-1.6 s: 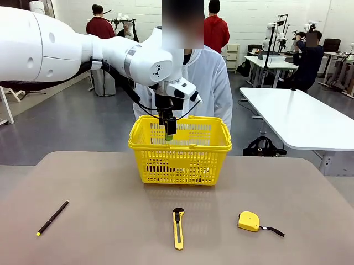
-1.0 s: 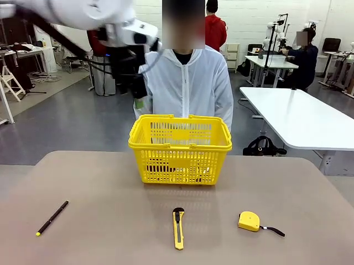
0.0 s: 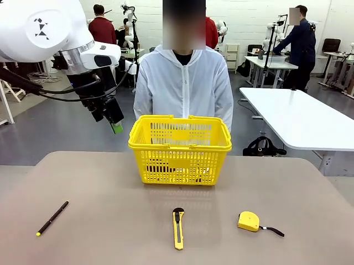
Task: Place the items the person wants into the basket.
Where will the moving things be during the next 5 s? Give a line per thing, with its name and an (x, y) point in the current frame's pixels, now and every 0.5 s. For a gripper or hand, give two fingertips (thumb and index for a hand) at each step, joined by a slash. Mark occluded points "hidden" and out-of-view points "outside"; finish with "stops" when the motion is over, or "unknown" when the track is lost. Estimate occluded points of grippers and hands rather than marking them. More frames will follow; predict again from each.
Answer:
person's pointing hand: outside outside outside outside outside outside (170, 124)/(175, 135) (170, 130)/(175, 143) (171, 139)/(176, 153) (172, 147)/(176, 163) (171, 146)/(175, 161)
robot's left gripper: (118, 131)/(101, 121) (114, 126)/(98, 117) (36, 108)/(34, 102) (8, 109)/(9, 103) (10, 109)/(10, 103) (10, 109)/(10, 103) (10, 109)/(10, 103) (10, 109)/(10, 103) (10, 109)/(10, 103) (79, 121)/(69, 116) (149, 151)/(120, 144)

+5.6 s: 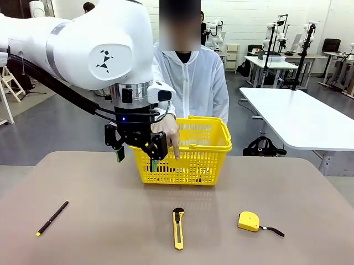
robot's left gripper: (153, 169)/(123, 160) (154, 169)/(124, 160) (174, 192)/(143, 183) (190, 213)/(158, 208) (195, 226)/(163, 223) (191, 228)/(161, 225) (194, 232)/(164, 229) (194, 233)/(165, 230) (185, 236)/(175, 235) stops

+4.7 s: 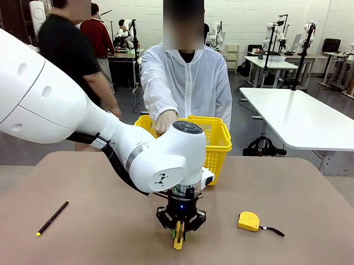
yellow utility knife: (180, 229) (180, 227) (173, 180) (174, 178) (183, 204) (192, 230) (196, 241) stops
person's pointing hand: (173, 139)/(178, 155) (173, 137)/(178, 153) (145, 98)/(150, 105) outside outside outside outside outside outside outside outside
robot's left gripper: (185, 237)/(176, 236) (186, 234)/(177, 233) (176, 185)/(166, 183) (176, 168)/(166, 166) (174, 158)/(165, 156) (162, 131)/(156, 128) (167, 139)/(161, 136) (180, 159)/(172, 157) (188, 192)/(180, 189) (198, 213)/(171, 201) (198, 225)/(171, 212)

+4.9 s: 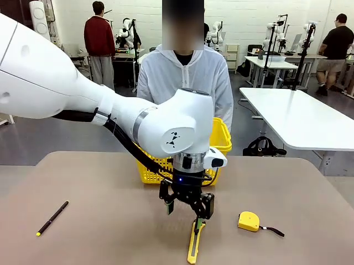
yellow utility knife: (196, 241) (196, 241) (196, 241) (196, 241) (196, 241) (196, 241) (194, 240) (187, 234) stops
robot's left gripper: (197, 226)/(172, 213) (198, 225)/(171, 212) (203, 235)/(175, 220) (212, 247)/(182, 236) (205, 246)/(184, 240) (203, 247)/(187, 241) (199, 244)/(191, 242) (195, 208)/(191, 207) (179, 160)/(178, 160) (204, 185)/(184, 178) (203, 225)/(181, 215)

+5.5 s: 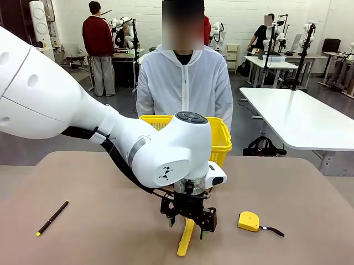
yellow utility knife: (187, 234) (188, 234) (189, 234) (187, 218) (180, 176) (172, 134) (173, 133) (181, 151) (190, 172) stops
robot's left gripper: (203, 237)/(175, 225) (192, 242)/(182, 238) (190, 242)/(189, 242) (194, 243)/(186, 239) (189, 191)/(181, 188) (173, 133)/(166, 130) (179, 135)/(174, 133) (184, 144)/(167, 136) (185, 145)/(169, 138) (175, 137)/(151, 128) (103, 177)/(71, 163)

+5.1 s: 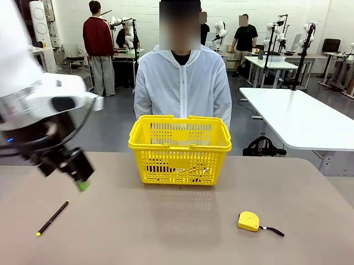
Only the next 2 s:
robot's left gripper: (87, 185)/(55, 171) (72, 191)/(38, 179) (67, 183)/(36, 173) outside outside

